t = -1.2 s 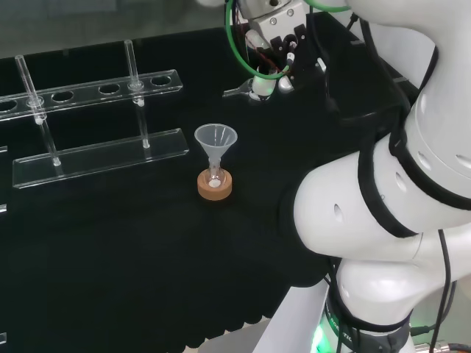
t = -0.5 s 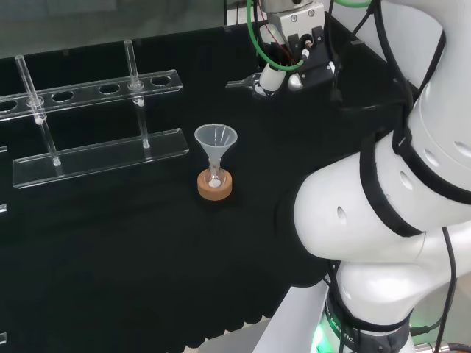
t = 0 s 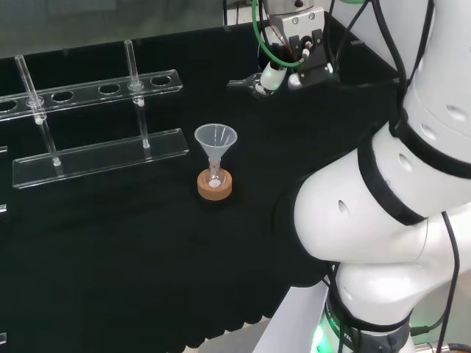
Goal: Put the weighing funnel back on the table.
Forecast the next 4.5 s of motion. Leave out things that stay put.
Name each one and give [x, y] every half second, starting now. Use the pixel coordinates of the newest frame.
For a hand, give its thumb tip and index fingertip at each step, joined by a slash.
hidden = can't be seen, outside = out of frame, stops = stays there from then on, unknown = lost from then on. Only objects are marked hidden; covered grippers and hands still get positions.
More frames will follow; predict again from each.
clear glass weighing funnel: [253, 83] [249, 76] [244, 81] [236, 93] [233, 106] [229, 116] [227, 122] [225, 126] [226, 129] [228, 129]
five-fingered robot hand: [261, 90]/[264, 74] [258, 82]/[261, 68] [252, 86]/[255, 71] [245, 96]/[247, 83] [242, 109]/[242, 97] [239, 118]/[238, 106] [237, 124]/[235, 112] [235, 129]/[233, 116] [236, 131]/[233, 119] [238, 132]/[234, 119]

